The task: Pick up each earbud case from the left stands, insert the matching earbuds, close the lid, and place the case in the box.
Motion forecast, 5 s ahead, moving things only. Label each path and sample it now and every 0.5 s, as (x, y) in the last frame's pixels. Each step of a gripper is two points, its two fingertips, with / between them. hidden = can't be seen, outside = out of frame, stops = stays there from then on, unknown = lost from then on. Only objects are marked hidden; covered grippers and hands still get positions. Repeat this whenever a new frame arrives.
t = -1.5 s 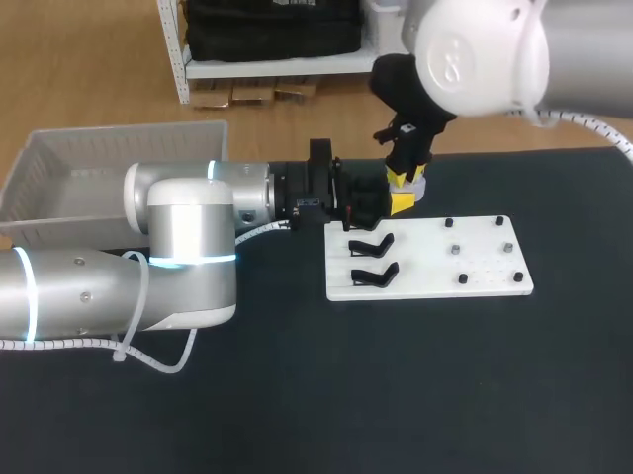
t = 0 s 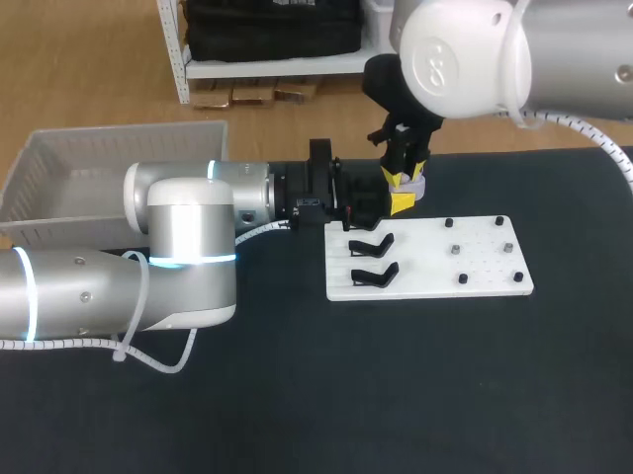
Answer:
robot's right gripper: (397, 185)/(408, 179) (399, 183)/(406, 180) (404, 180)/(411, 176) (403, 176)/(409, 171) (402, 173)/(408, 168) (396, 170)/(402, 165) (396, 164)/(400, 157) (397, 169)/(400, 162) (400, 173)/(403, 166) (399, 176)/(402, 169) (396, 176)/(399, 170)

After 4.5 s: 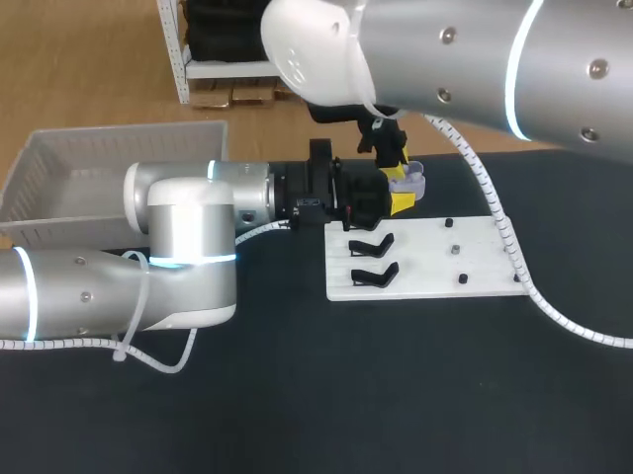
robot's right gripper: (399, 176)/(402, 169) (396, 176)/(399, 170) (396, 179)/(398, 172) (396, 180)/(398, 174) (396, 179)/(398, 172) (395, 178)/(397, 172) (394, 178)/(397, 169) (400, 146)/(408, 134) (405, 127)/(411, 124) (408, 167)/(428, 162) (413, 168)/(435, 164)

